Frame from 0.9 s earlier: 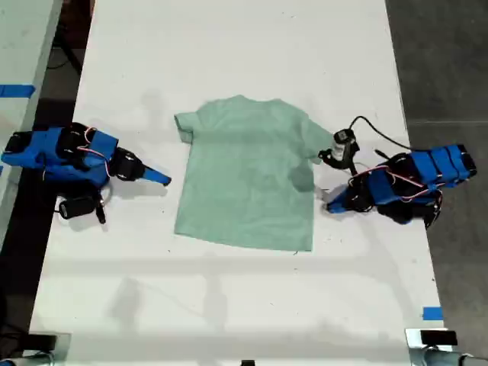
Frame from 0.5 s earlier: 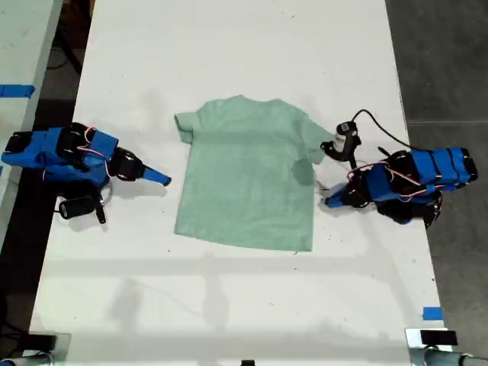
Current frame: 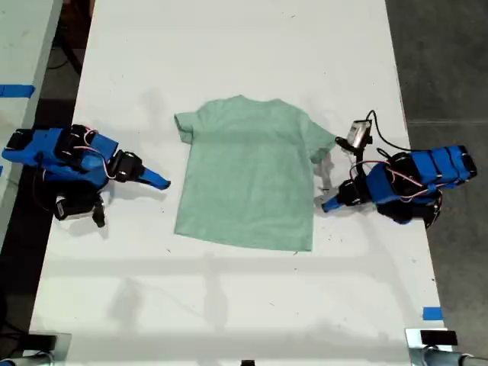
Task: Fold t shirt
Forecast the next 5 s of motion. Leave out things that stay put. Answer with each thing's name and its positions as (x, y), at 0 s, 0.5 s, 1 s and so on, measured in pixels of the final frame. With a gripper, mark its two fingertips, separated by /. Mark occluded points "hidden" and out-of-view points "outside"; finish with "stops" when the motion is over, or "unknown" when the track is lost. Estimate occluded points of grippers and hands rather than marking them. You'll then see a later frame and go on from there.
robot's left gripper: (167, 189)/(167, 189) (170, 148)/(170, 148) (169, 148)/(169, 148) (170, 150)/(170, 150) (170, 150)/(170, 150) (170, 150)/(170, 150) (170, 151)/(170, 151) (168, 143)/(168, 143) stops
robot's right gripper: (323, 207)/(324, 207) (329, 155)/(343, 158) (348, 139)/(365, 144) (335, 134)/(336, 134) (288, 120)/(288, 120) (251, 138)/(264, 139) (311, 159)/(312, 159) (320, 187)/(322, 186) stops

